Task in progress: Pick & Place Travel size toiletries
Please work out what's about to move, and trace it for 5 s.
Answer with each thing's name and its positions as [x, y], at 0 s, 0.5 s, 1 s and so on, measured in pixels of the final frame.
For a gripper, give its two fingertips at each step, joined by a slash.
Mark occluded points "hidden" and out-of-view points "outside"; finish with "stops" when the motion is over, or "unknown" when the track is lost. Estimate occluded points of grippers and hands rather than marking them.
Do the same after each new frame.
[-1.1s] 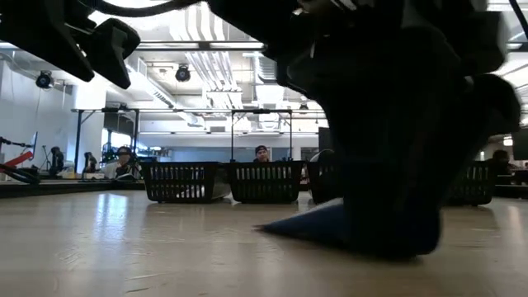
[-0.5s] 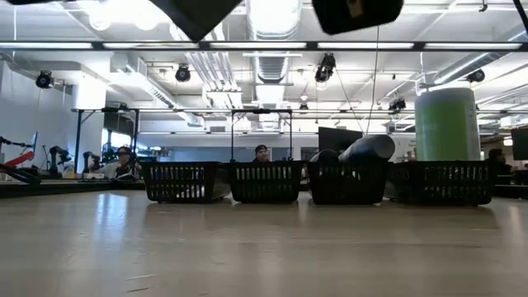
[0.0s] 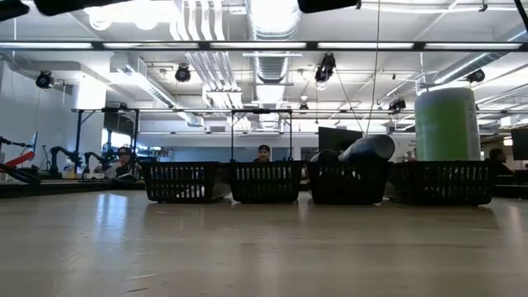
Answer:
dark blue toiletry tube: hidden hidden hidden hidden hidden [169, 127] [178, 161] [185, 190] stops
robot's left gripper: outside outside outside outside [176, 51]/[176, 51] [170, 132]/[171, 132] [178, 155]/[183, 150] [201, 91]/[211, 68] outside outside outside

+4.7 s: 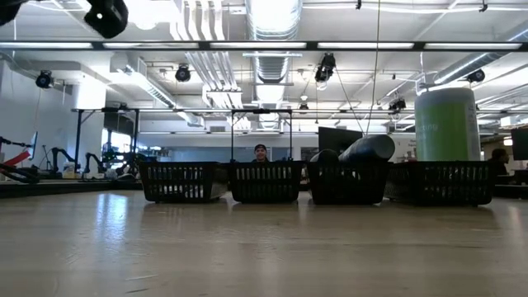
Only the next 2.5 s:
robot's left gripper: outside outside [120, 24]/outside [123, 34]/[113, 10] [124, 44]/[114, 22] [125, 73]/[116, 55]
robot's right gripper: outside outside outside outside/[441, 9] outside/[442, 13] [469, 28]/[426, 76]

